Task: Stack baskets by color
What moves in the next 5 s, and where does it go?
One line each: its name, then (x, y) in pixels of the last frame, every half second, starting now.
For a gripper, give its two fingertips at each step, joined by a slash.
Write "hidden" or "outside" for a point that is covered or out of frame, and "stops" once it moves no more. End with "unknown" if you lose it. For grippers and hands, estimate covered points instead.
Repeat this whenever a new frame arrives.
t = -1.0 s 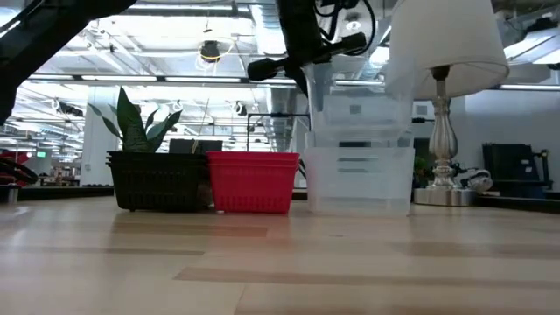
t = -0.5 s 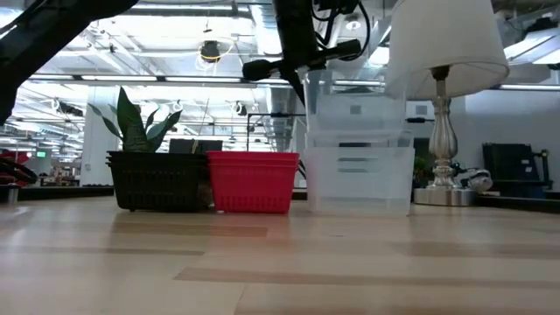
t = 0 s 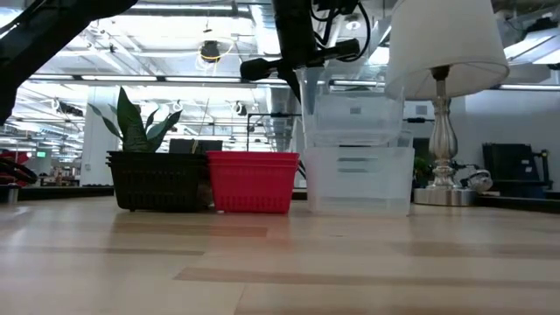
clear plastic bin: (353, 107) (356, 106) (357, 110) (362, 117) (360, 124) (360, 134) stops
robot's left gripper: (310, 115)/(310, 115) (313, 114)/(313, 114) (314, 114)/(314, 114) (318, 127)/(318, 127) (318, 126)/(318, 126) (314, 128)/(321, 126) (313, 127)/(336, 122) (300, 59)/(321, 47) outside outside outside

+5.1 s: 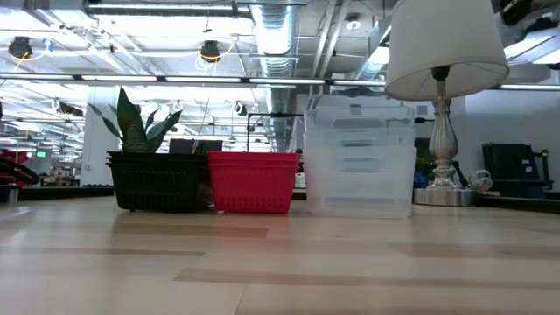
robot's left gripper: outside outside (135, 53)/(113, 29) (145, 71)/(129, 52) (147, 72)/(133, 52) (148, 80)/(137, 57) stops
robot's right gripper: outside outside (490, 38)/(463, 65) (482, 47)/(454, 70) (491, 46)/(459, 71) stops

